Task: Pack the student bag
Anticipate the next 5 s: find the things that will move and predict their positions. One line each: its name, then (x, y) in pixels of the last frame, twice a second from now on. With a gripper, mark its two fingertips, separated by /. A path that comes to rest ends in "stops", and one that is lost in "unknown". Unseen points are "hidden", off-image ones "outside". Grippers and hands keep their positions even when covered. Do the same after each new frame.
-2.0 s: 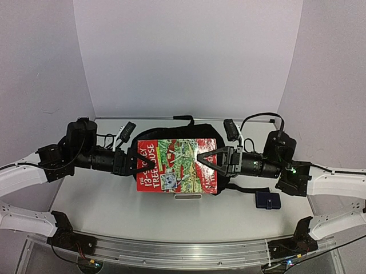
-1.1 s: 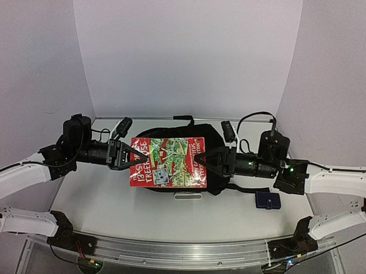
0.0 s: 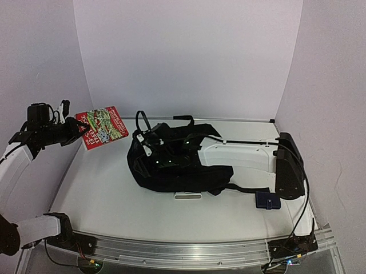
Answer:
red illustrated book: (102, 127) (104, 130) (107, 133) (124, 147) (148, 157) (166, 158) (179, 156) (182, 158) hidden hidden hidden
robot's left gripper: (87, 128)/(89, 127) (88, 130)/(90, 128) (88, 132)/(90, 130) (110, 152)/(111, 149) (130, 155)/(131, 153) (149, 161)/(150, 159) (166, 155)/(167, 153) (160, 158)/(167, 150) (111, 140)/(124, 129) (140, 150)/(152, 150) (178, 169)/(187, 172)
robot's right gripper: (136, 168)/(149, 159) (137, 171)/(144, 167) (153, 149)/(154, 149) (166, 138)/(167, 138) (165, 137)/(166, 137) (164, 136)/(165, 136) (161, 136)/(161, 136) (164, 141)/(164, 141) (153, 145)/(164, 145) (183, 140)/(199, 142) (211, 146)/(222, 150)

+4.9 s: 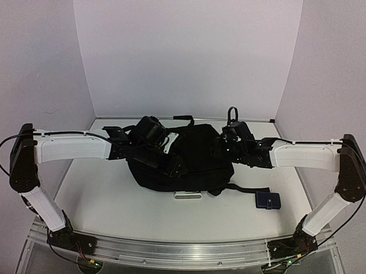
robot's left gripper: (175, 167)/(186, 172) (182, 173)/(189, 176) (185, 174)/(189, 176) (180, 170)/(180, 170) (173, 166)/(173, 166) (172, 164)/(172, 164) (169, 164)/(169, 164) (139, 155)/(139, 155) (149, 156)/(149, 156) (163, 155)/(163, 155) (163, 154)/(163, 154)
robot's right gripper: (211, 146)/(222, 150) (213, 151)/(223, 155) (216, 151)/(225, 155) (216, 150)/(224, 154) (208, 158)/(222, 161) (226, 165)/(237, 171) (227, 169)/(227, 169) (222, 164)/(223, 164) (225, 162)/(225, 162) (207, 143)/(222, 142) (168, 168)/(179, 161)

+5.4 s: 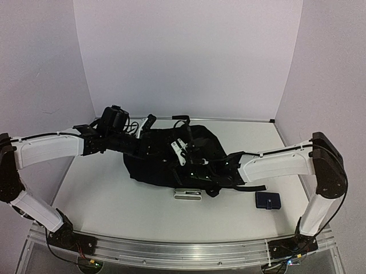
black backpack: (176, 157) (177, 158) (177, 159) (178, 159) (178, 160) (177, 163) (179, 168) (182, 174) (184, 180) stops
white stapler: (188, 194) (188, 195) (188, 196) (188, 196) (188, 197) (189, 200) (192, 207) (196, 213) (200, 219) stops
robot's left gripper: (161, 153)/(161, 153) (145, 146)/(145, 146) (129, 141)/(129, 141) (131, 138)/(131, 138) (134, 142)/(134, 142) (130, 144)/(130, 144) (131, 147)/(131, 147) (102, 132)/(102, 132) (118, 136)/(126, 131) (129, 160)/(140, 154) (143, 170)/(146, 169)
robot's right gripper: (171, 165)/(172, 164) (182, 165)/(182, 165) (188, 168)/(190, 167) (160, 159)/(178, 152) (142, 162)/(150, 157) (147, 167)/(147, 167) (155, 173)/(155, 172) (171, 187)/(171, 187) (172, 197)/(190, 186) (205, 162)/(228, 165) (217, 177)/(231, 183)

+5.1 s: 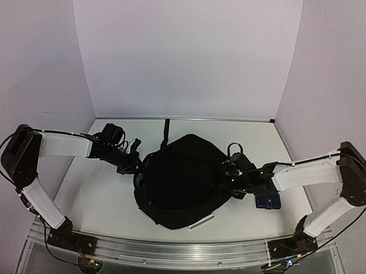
black backpack: (185, 182) (174, 176) stops
white stapler: (200, 219) (203, 218) (211, 219) stops
robot's left gripper: (146, 171)/(146, 171) (145, 188)/(145, 188) (147, 175)/(159, 175) (163, 180)/(175, 183) (176, 197)/(185, 201) (183, 211)/(188, 214) (177, 202)/(185, 205) (184, 193)/(193, 195) (182, 207)/(191, 207) (182, 208)/(190, 208) (184, 203)/(190, 202)
robot's right gripper: (217, 180)/(224, 183) (192, 151)/(199, 152) (191, 150)/(210, 151) (211, 177)/(226, 183) (200, 191)/(210, 197) (198, 205)/(202, 208) (204, 207)/(205, 207) (202, 207)/(202, 207) (199, 208)/(199, 208) stops

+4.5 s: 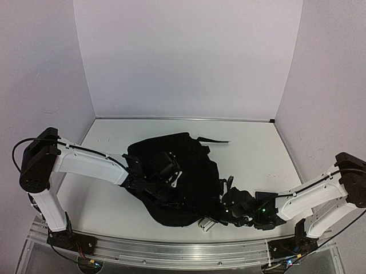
black backpack: (174, 178) (174, 178) (173, 178) (174, 178) (174, 177) (173, 177) (174, 175) (176, 169) (174, 164) stops
robot's left gripper: (182, 208)/(190, 208) (184, 203)/(190, 202) (189, 204)/(190, 204) (185, 198)/(185, 198) (183, 192)/(183, 192) (175, 192)/(175, 192) (163, 192)/(169, 192) (179, 191)/(187, 193) (182, 189)/(191, 191) (174, 178)/(186, 180) (185, 172)/(197, 177)
robot's right gripper: (198, 208)/(198, 208) (196, 208)/(196, 208) (195, 208)/(195, 208) (193, 199)/(204, 207) (202, 187)/(207, 191) (202, 185)/(203, 185) (212, 179)/(212, 179) (214, 167)/(214, 167) (203, 150)/(215, 154) (204, 163)/(214, 166) (216, 167)/(216, 167)

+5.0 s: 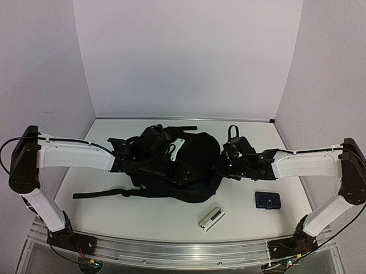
robot's left gripper: (185, 172)/(197, 177) (201, 174)/(209, 179) (209, 174)/(215, 179) (216, 174)/(216, 174) (208, 166)/(208, 166) (208, 173)/(208, 173) (209, 174)/(209, 174) (203, 174)/(203, 174) (201, 173)/(202, 173) (209, 178)/(209, 178) (200, 171)/(200, 172)
robot's right gripper: (216, 167)/(216, 167) (218, 168)/(218, 168) (218, 168)/(218, 168) (218, 167)/(218, 168) (217, 167)/(217, 167) (214, 162)/(224, 168) (213, 156)/(218, 159) (215, 156)/(215, 156) (212, 153)/(213, 153) (214, 151)/(215, 151) (212, 147)/(212, 148)

